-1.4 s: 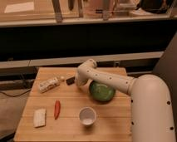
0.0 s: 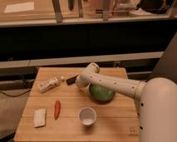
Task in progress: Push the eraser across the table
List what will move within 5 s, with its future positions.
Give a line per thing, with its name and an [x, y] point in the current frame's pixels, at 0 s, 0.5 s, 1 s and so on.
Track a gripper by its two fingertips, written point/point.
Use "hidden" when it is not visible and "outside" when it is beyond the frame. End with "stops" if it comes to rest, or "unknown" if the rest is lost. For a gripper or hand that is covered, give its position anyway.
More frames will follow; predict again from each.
black eraser: [74, 80] [74, 80] [74, 80] [74, 80] [74, 80] [73, 80] [72, 79] [71, 79] [70, 79] [69, 78] [68, 78]
robot's right gripper: [78, 87]/[77, 86] [78, 86]/[78, 85] [79, 86]/[78, 85] [79, 86]/[78, 85] [78, 86]/[77, 85] [78, 86]/[77, 85] [76, 84]/[75, 83] [75, 83]/[74, 82] [74, 83]/[74, 82] [74, 82]/[73, 81] [72, 82]/[72, 81]

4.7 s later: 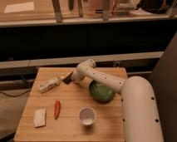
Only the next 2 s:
robot's right gripper: [73, 82]/[72, 81] [72, 81]/[71, 81] [71, 81]/[70, 80] stops

